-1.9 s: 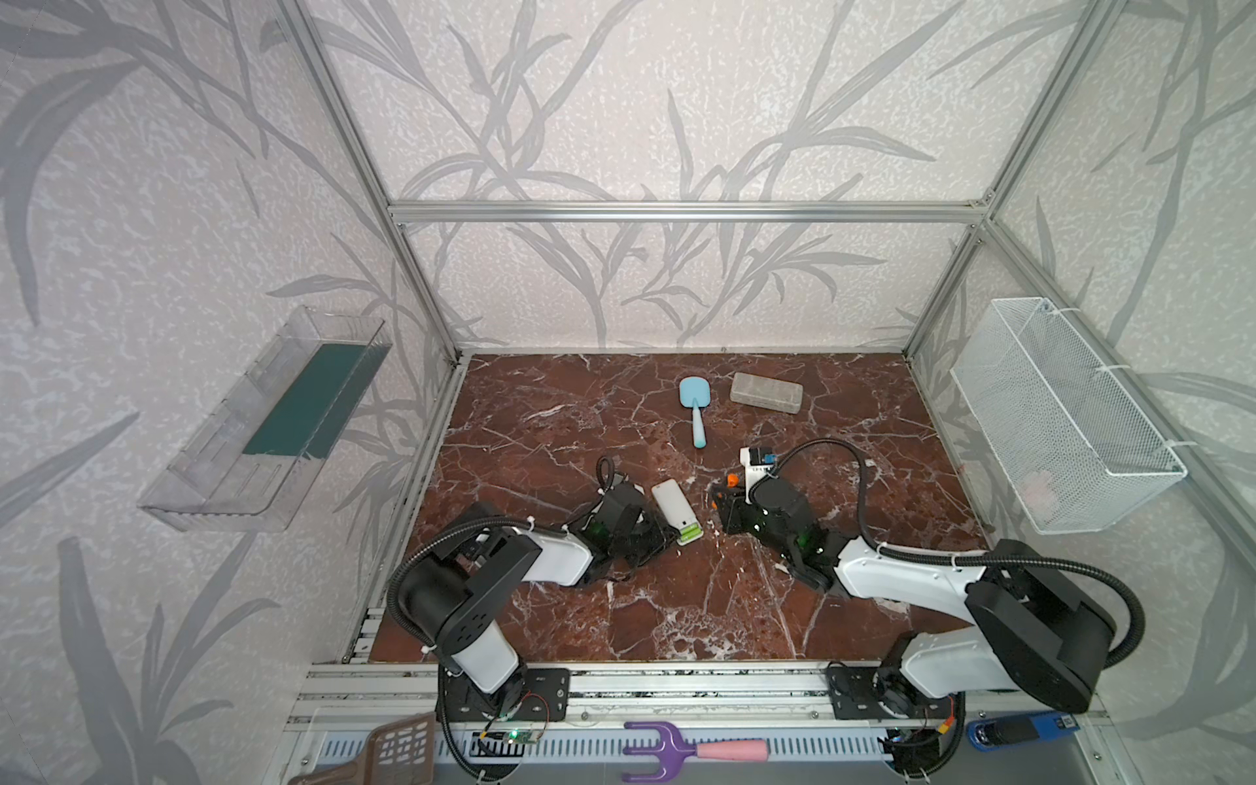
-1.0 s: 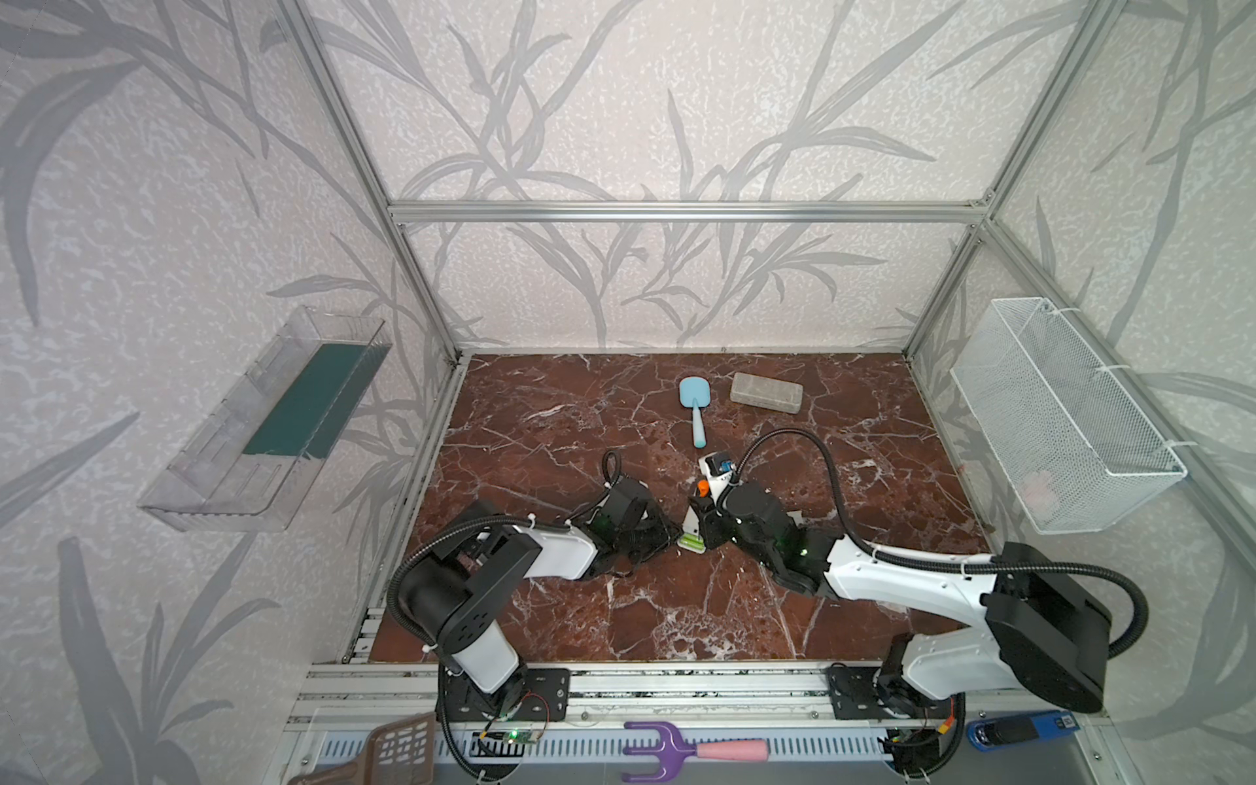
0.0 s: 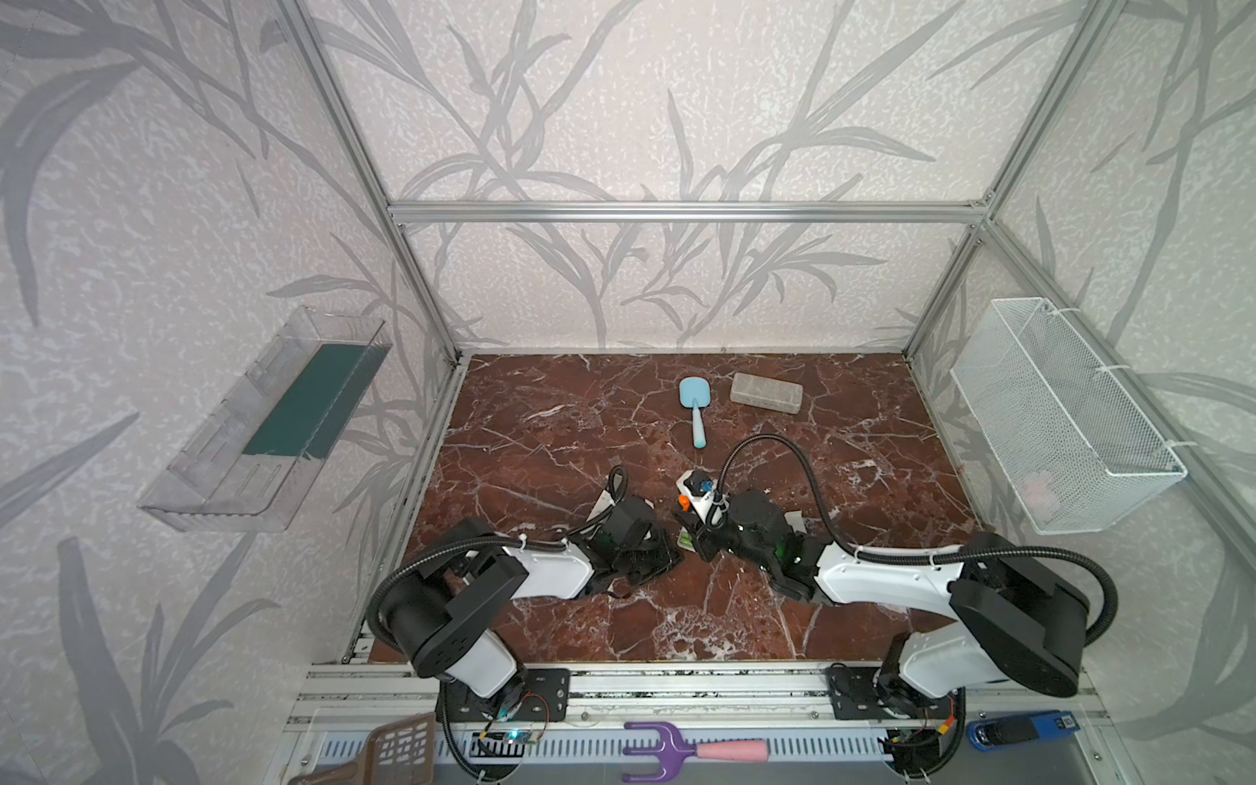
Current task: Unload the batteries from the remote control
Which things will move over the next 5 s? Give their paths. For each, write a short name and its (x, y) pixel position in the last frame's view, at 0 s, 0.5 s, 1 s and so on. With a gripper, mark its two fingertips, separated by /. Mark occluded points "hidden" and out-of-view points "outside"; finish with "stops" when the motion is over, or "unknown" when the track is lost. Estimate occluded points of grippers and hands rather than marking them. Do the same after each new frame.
green battery: (685, 542) (687, 535) (689, 518) stops
green battery: (689, 538) (691, 531) (695, 514) (695, 512) (698, 512) (698, 513) (697, 515) (697, 518) hidden hidden (697, 522)
orange and black screwdriver: (685, 512) (691, 509) (702, 489) (699, 480) (702, 477) (704, 474) (699, 476) (691, 485) stops
robot's left gripper: (681, 556)/(683, 555) (693, 548)/(693, 548) (681, 517)/(682, 517) stops
robot's right gripper: (674, 510)/(682, 501) (680, 510)/(688, 501) (690, 490)/(699, 483) (687, 483)/(696, 477) (688, 477)/(697, 474) (690, 476)/(698, 473) (687, 475)/(696, 472) (678, 487)/(687, 481) stops

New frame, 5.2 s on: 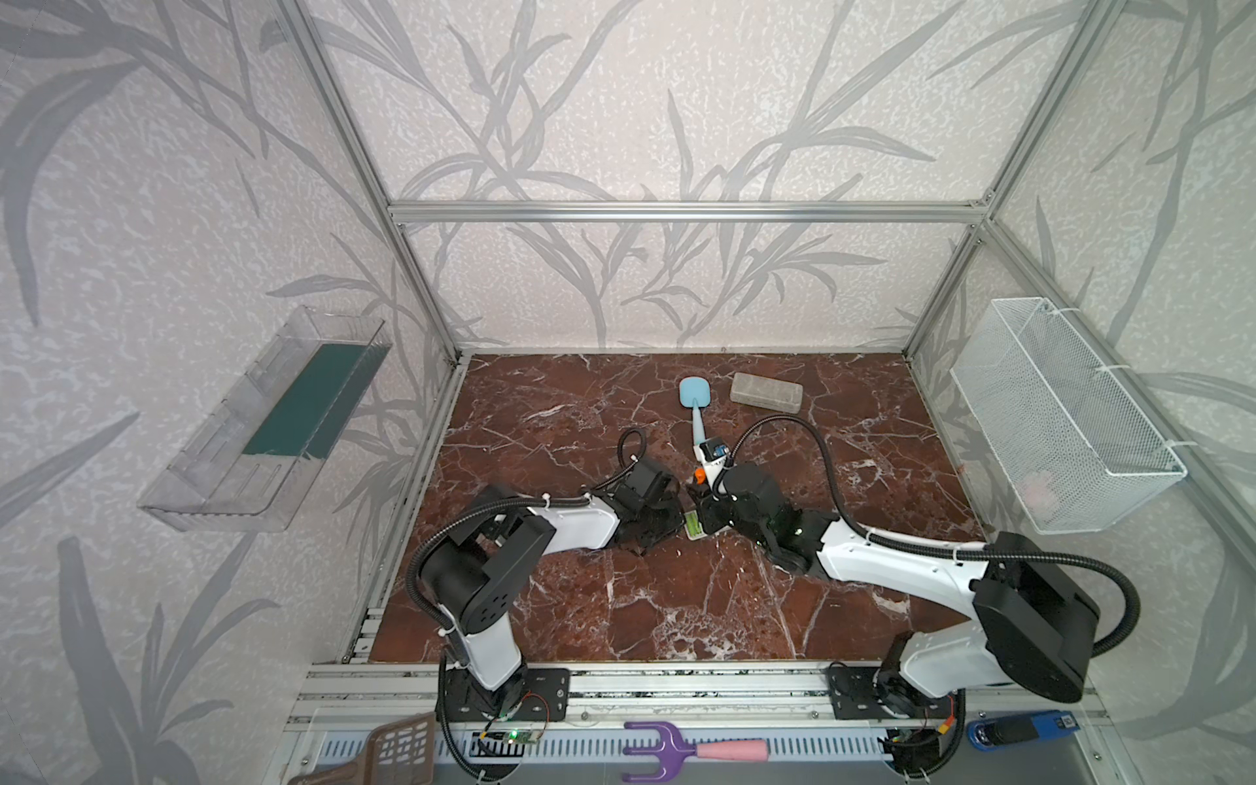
orange and black screwdriver: (699, 489) (697, 489) (697, 492) (705, 489) (716, 487) (721, 487) (725, 488) (730, 490) (734, 491) stops
robot's right gripper: (688, 487)/(698, 481) (685, 488)/(696, 483) (686, 493)/(696, 488) (691, 491)/(701, 488) (701, 486)/(711, 486) (708, 485)/(717, 487) (710, 486)/(720, 488) (714, 488)/(723, 490) (721, 488)/(729, 491) stops

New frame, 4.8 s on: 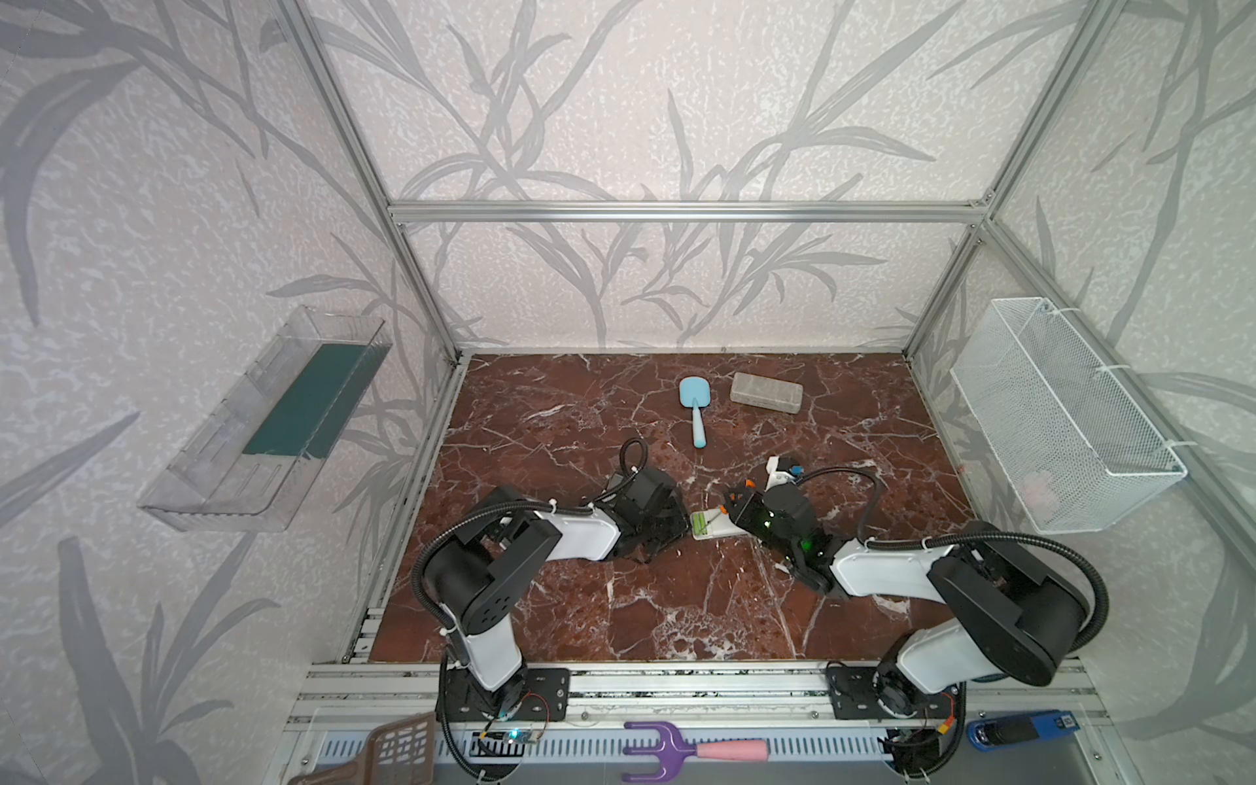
robot's right gripper: (726, 491)/(734, 495) (728, 491)/(735, 496) (726, 492)/(734, 495) (717, 486)/(727, 487) (712, 486)/(721, 487) (718, 486)/(726, 489) (723, 481)/(732, 483) stops

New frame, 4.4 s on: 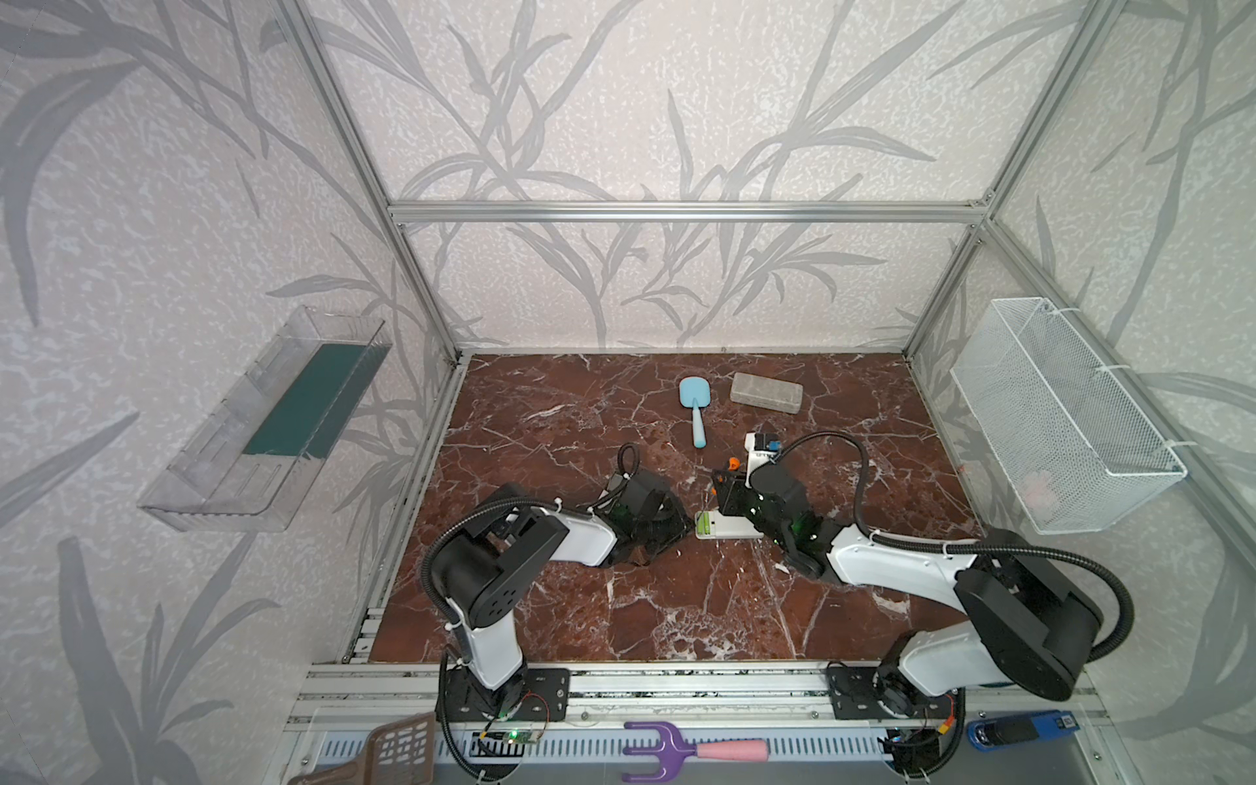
green battery: (701, 524) (701, 524) (701, 524) (701, 524) (693, 557) (688, 608) (706, 680) (718, 694) stops
orange and black screwdriver: (728, 479) (729, 481) (731, 484) (732, 487) (733, 491) (734, 495) (738, 485) (730, 467) (708, 470) (696, 479) (694, 483)
robot's right gripper: (713, 471)/(723, 472) (715, 474)/(725, 475) (710, 479)/(720, 479) (718, 480)/(727, 483) (722, 484)/(730, 488) (724, 487)/(731, 491) (725, 484)/(733, 488) (718, 462)/(727, 462) (688, 467)/(699, 463) (688, 478)/(699, 473) (685, 481)/(695, 476)

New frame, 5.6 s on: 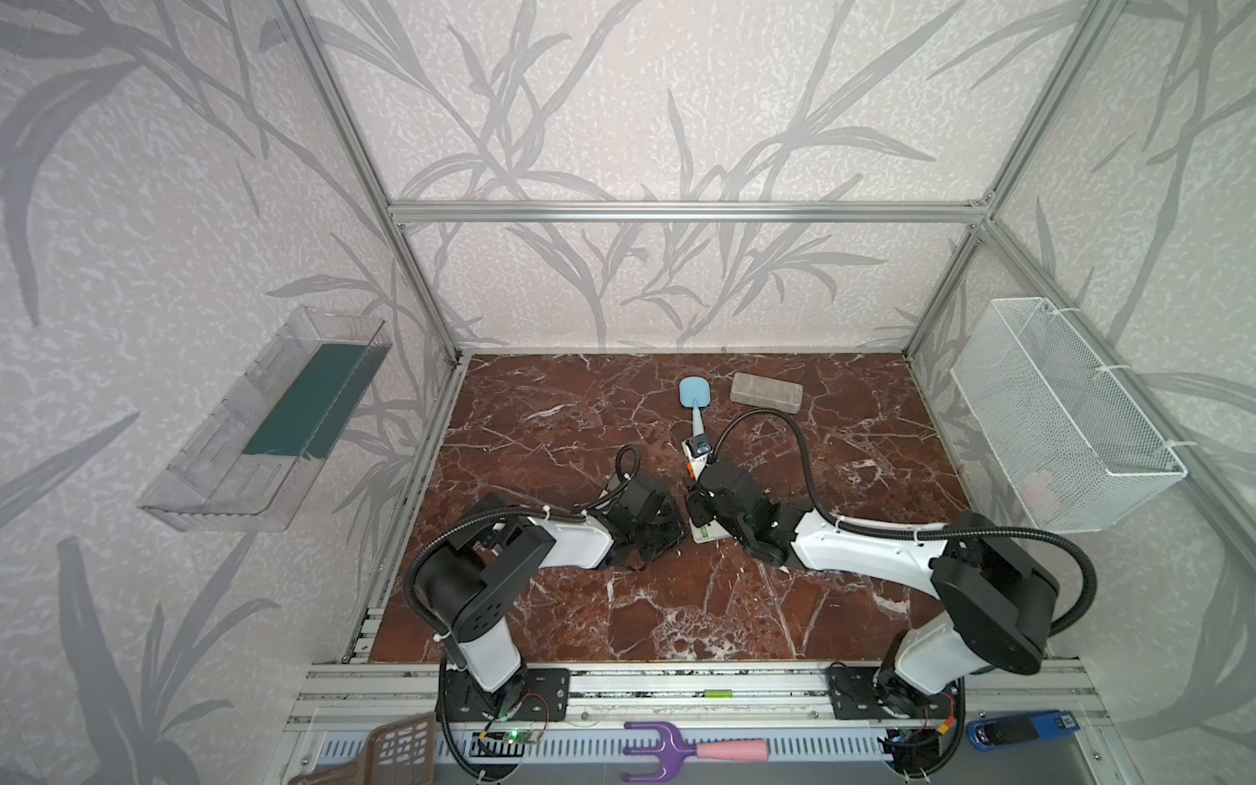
green battery: (703, 526) (703, 526) hidden hidden hidden (709, 532) (709, 532) hidden (687, 546) stops
orange and black screwdriver: (693, 487) (695, 489) hidden hidden (687, 500) (706, 481) (697, 487) (695, 491) (698, 489) (732, 492) (771, 537)
robot's left gripper: (689, 533)/(690, 533) (690, 533)/(691, 532) (695, 530)/(696, 529) (697, 530)/(698, 530) (690, 533)/(690, 532) (678, 539)/(678, 539) (679, 538)/(680, 538) (681, 537)/(682, 536) (682, 536)/(683, 536) (680, 536)/(681, 536) (650, 497)/(661, 493)
robot's right gripper: (684, 479)/(695, 473) (685, 481)/(696, 476) (681, 498)/(691, 491) (686, 500)/(697, 493) (674, 501)/(685, 494) (696, 475)/(706, 470) (691, 482)/(701, 477) (688, 485)/(698, 478) (686, 488)/(696, 483) (714, 492)/(725, 489) (768, 540)/(779, 541)

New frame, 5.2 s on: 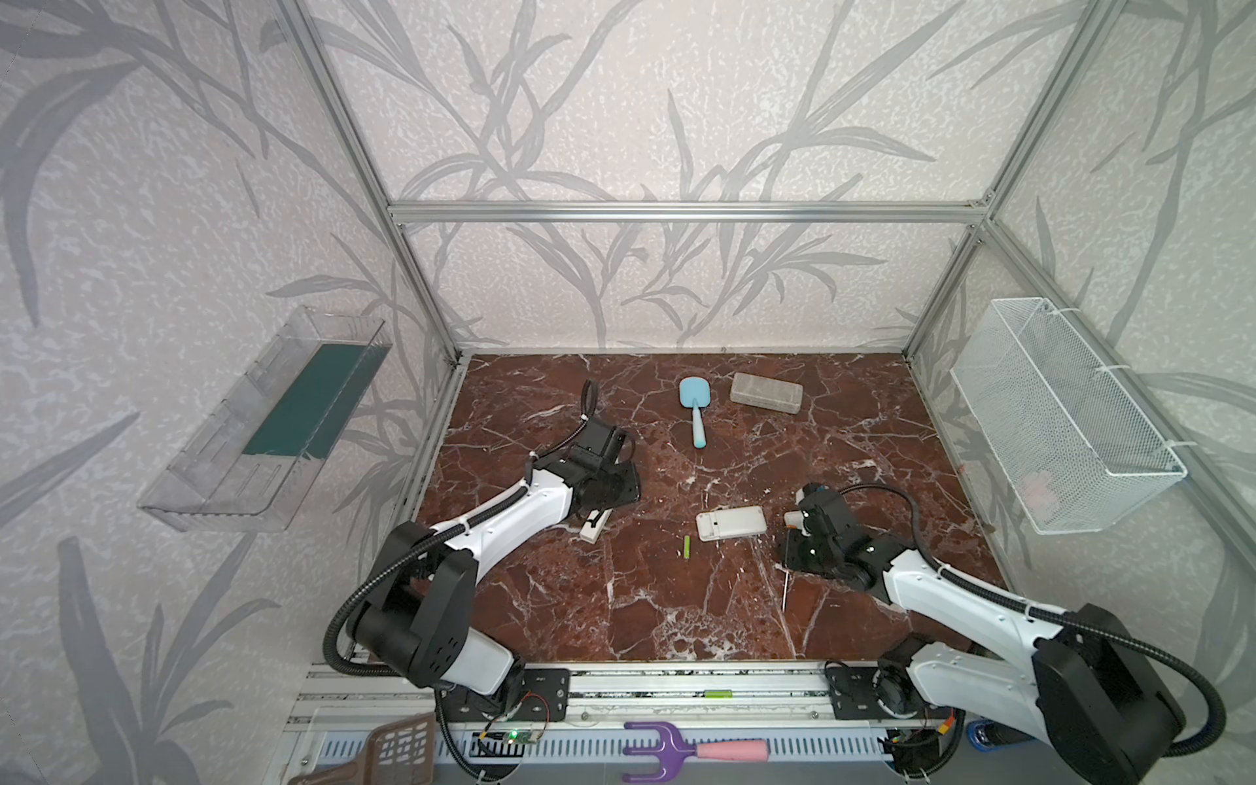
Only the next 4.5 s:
slim white remote control: (600, 510) (600, 510) (601, 509) (603, 507) (605, 504) (606, 503) (623, 496) (653, 486) (671, 479) (680, 473)
robot's left gripper: (621, 493)/(639, 488) (583, 504)/(618, 503) (587, 499)/(625, 502) (601, 490)/(615, 490) (598, 494)/(620, 493) (603, 499)/(615, 499) (615, 492)/(626, 491) (656, 484)/(664, 483) (680, 473)/(685, 473) (683, 470)/(687, 470)
robot's right gripper: (776, 547)/(786, 549) (770, 551)/(790, 555) (775, 539)/(796, 541) (773, 523)/(792, 524) (757, 501)/(775, 503) (755, 500)/(772, 503) (753, 488)/(770, 491) (718, 435)/(727, 440) (689, 421)/(695, 428) (685, 424)/(690, 429)

